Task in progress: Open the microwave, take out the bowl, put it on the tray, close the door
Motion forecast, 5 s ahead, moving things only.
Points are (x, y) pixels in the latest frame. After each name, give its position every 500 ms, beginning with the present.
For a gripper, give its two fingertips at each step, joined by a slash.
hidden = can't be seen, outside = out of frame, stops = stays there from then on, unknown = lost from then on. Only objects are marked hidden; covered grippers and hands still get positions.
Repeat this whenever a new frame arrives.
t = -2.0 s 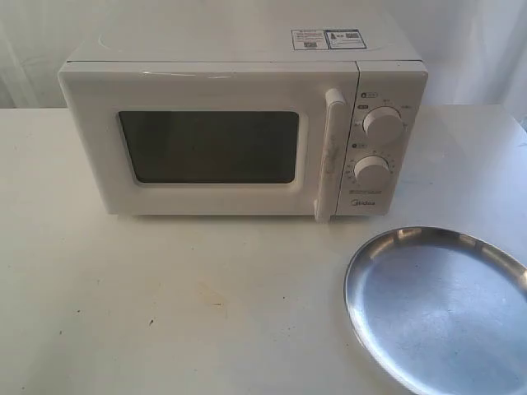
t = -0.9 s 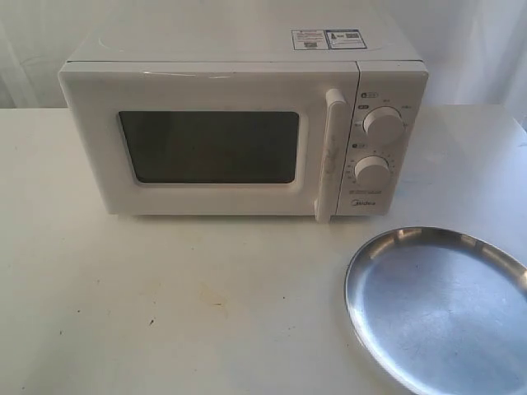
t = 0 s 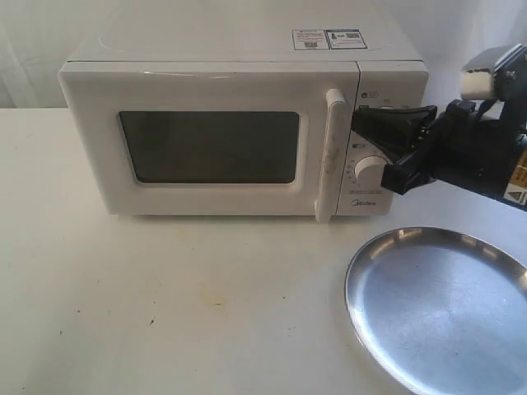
robot's right gripper: (353, 117)/(353, 117) (352, 151)/(353, 151) (347, 165)/(369, 147) (334, 172)/(353, 153) (322, 157)/(337, 138) (316, 158)/(325, 148) (316, 173)/(317, 172) (306, 172)/(306, 172) (340, 169)/(344, 164) (332, 166)/(354, 144) (327, 164)/(345, 148)

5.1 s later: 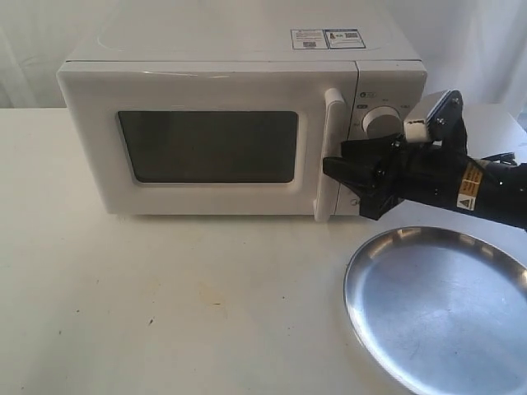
white microwave door: (209, 138) (209, 139) (207, 144) (208, 163) (208, 172) (208, 175) (210, 176) (211, 175) (209, 175) (184, 210) (129, 251)
robot's right gripper: (322, 166)/(339, 148) (299, 170)/(316, 153) (299, 174)/(305, 165) (286, 220)/(288, 210) (339, 211)/(339, 210) (401, 209)/(401, 209) (424, 174)/(424, 173) (375, 188)/(375, 187) (339, 191)/(339, 191) (291, 238)/(291, 238) (314, 209)/(314, 208)

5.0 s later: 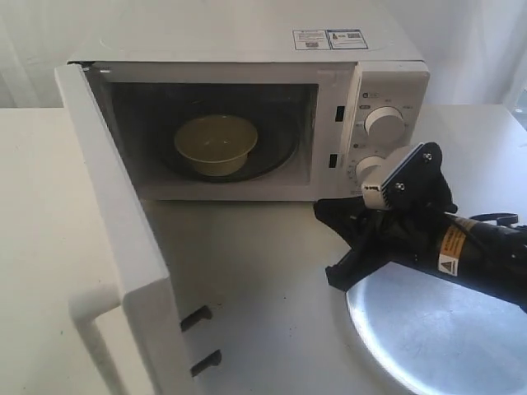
white microwave door: (129, 251) (67, 253) (44, 250) (44, 250) stops
cream bowl: (216, 145) (216, 145) (216, 145) (216, 145) (229, 129) (268, 158) (464, 288) (469, 300) (472, 307) stops
robot's right gripper: (314, 209)/(314, 208) (275, 196)/(275, 196) (215, 163)/(223, 152) (201, 167)/(219, 135) (199, 164)/(202, 160) (213, 175)/(218, 170) (419, 309)/(425, 306) (410, 315)/(416, 311) (399, 320)/(433, 301) (328, 282)/(352, 265) (284, 182)/(284, 182)

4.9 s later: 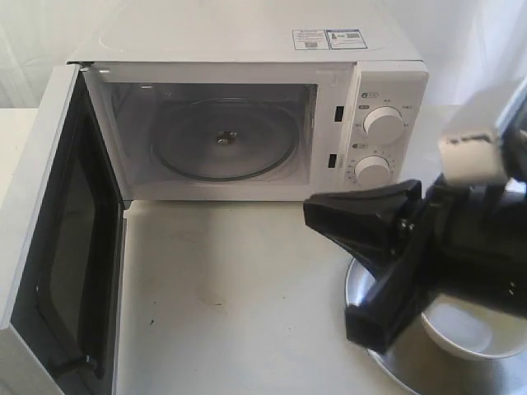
white microwave door: (49, 251) (49, 251) (49, 251) (49, 251) (59, 255) (203, 186) (207, 162) (211, 138) stops
robot's right gripper: (299, 216)/(299, 216) (177, 130)/(177, 130) (63, 147)/(63, 147) outside outside (204, 69)/(204, 69) (354, 35)/(355, 35) outside outside outside outside

